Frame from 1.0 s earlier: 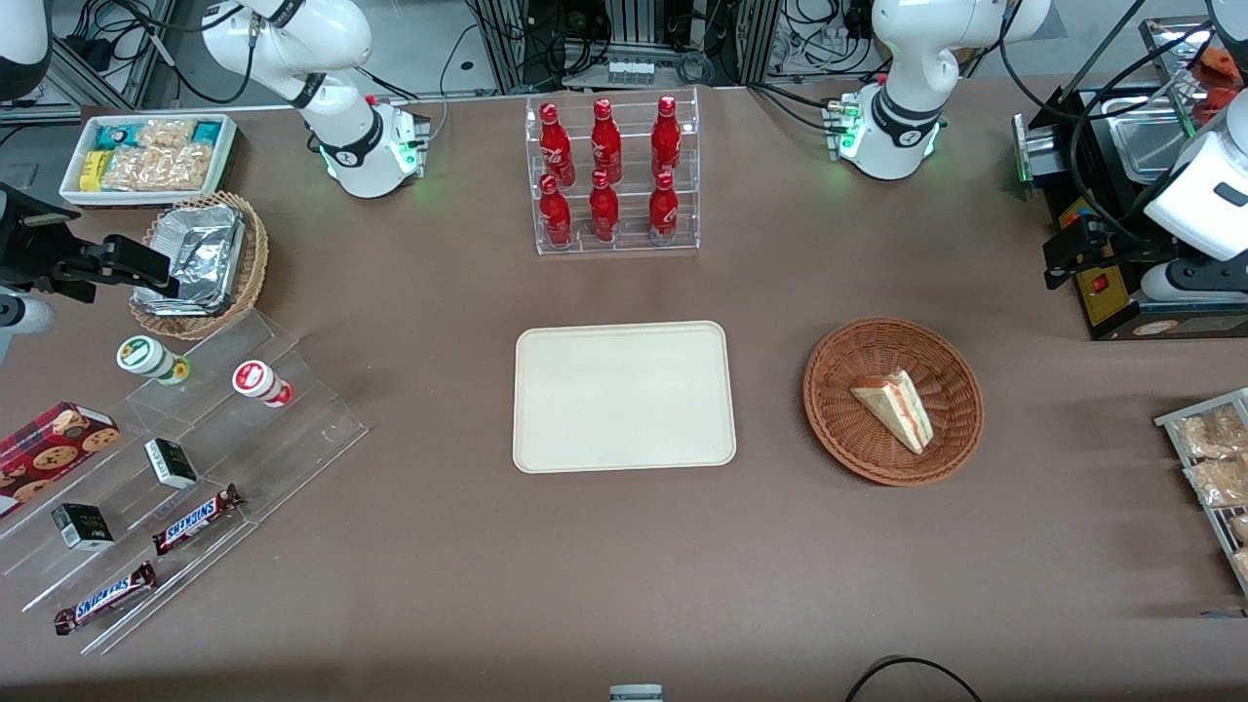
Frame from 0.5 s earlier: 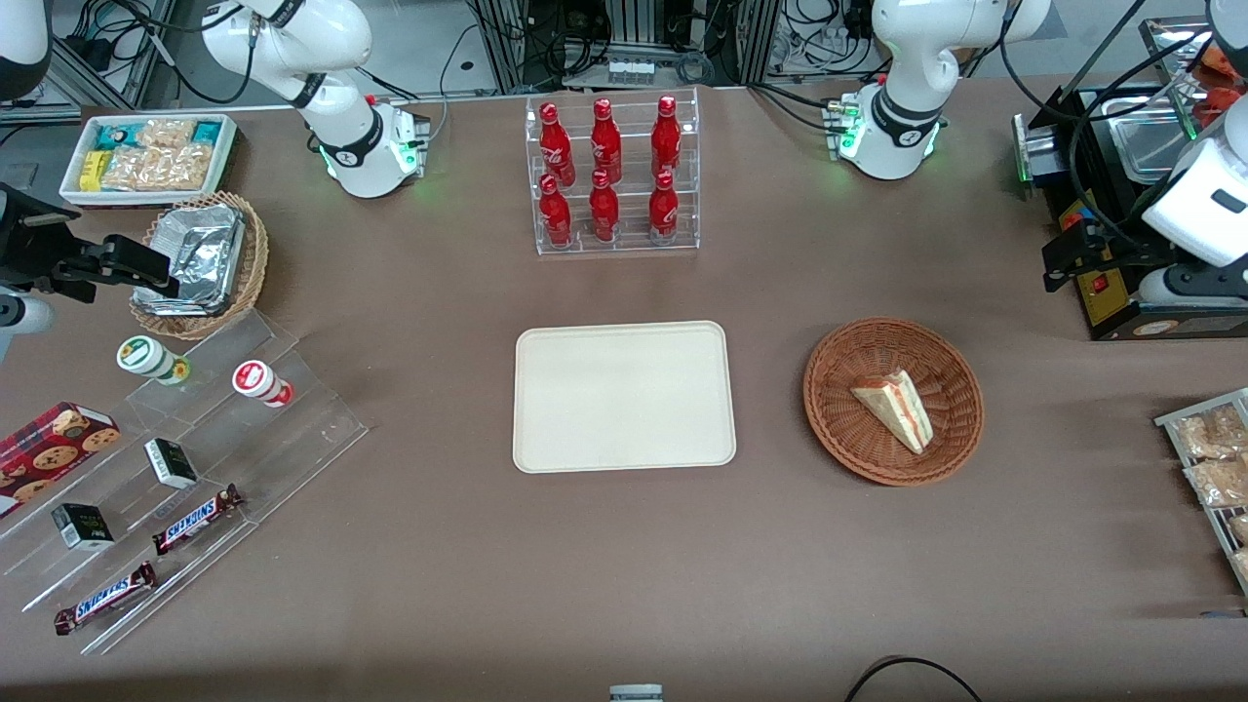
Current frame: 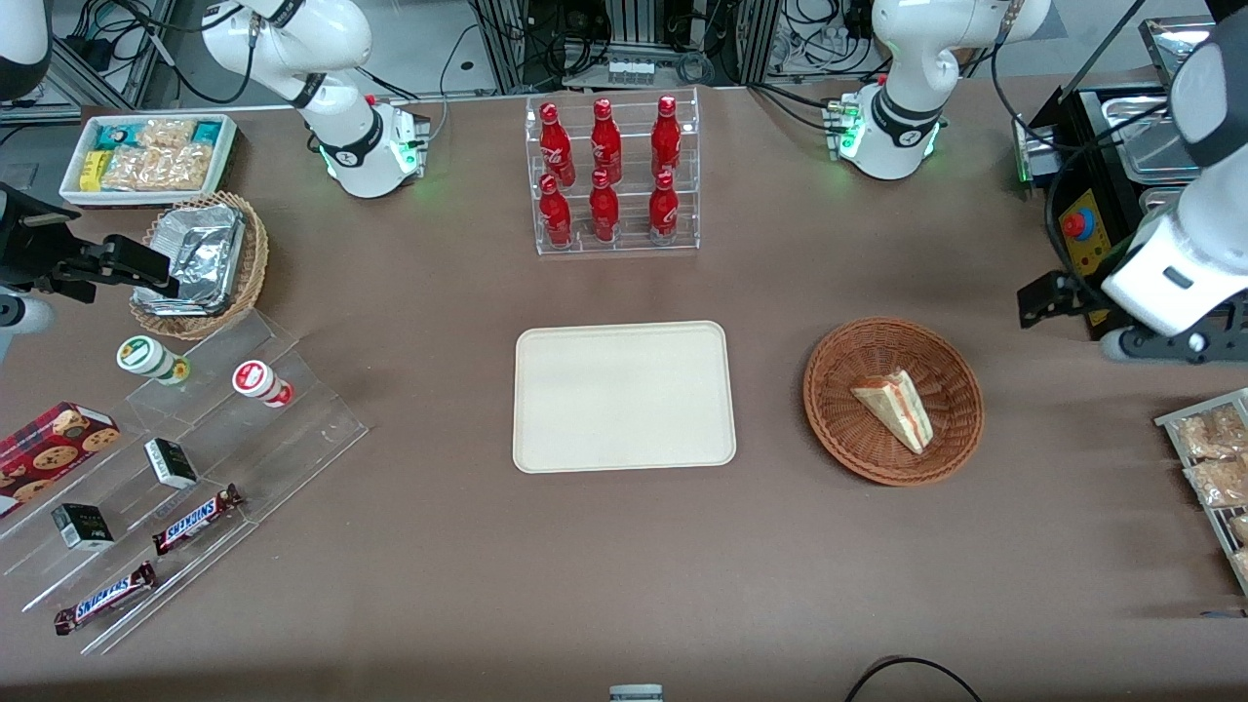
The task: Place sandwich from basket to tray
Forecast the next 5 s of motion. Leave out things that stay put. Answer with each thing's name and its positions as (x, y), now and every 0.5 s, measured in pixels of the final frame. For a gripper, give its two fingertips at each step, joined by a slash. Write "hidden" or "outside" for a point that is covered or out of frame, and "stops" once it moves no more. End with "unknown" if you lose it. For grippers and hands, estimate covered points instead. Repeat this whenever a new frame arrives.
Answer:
triangular sandwich: (895, 408) (895, 408) (895, 408) (895, 408) (895, 408) (895, 411) (879, 406) (806, 396) (704, 380) (637, 386) (618, 393)
gripper: (1027, 320)/(1106, 322) (992, 368)/(1061, 363) (940, 391)/(996, 369) (894, 398)/(940, 372) (876, 400)/(920, 375) (878, 399)/(901, 386) (878, 386)/(895, 378) (792, 359)/(805, 354) (681, 335)/(693, 333) (620, 365)/(629, 365) (616, 370)/(625, 370)

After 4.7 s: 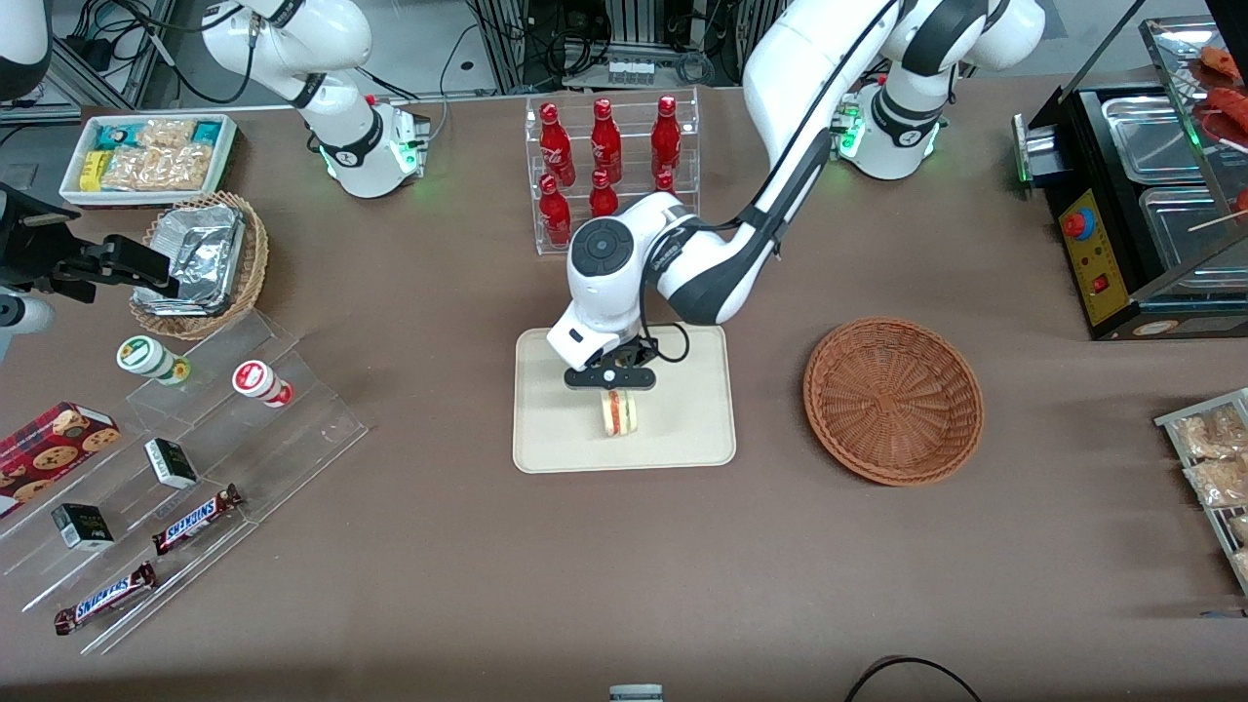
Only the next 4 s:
gripper: (614, 370)/(623, 370) (616, 368)/(625, 369) (602, 364)/(628, 365) (602, 366)/(659, 365) (708, 371)/(774, 356) (884, 332)/(957, 319) (1023, 294)/(1102, 291) (1050, 285)/(1131, 284) (1052, 285)/(1133, 284)

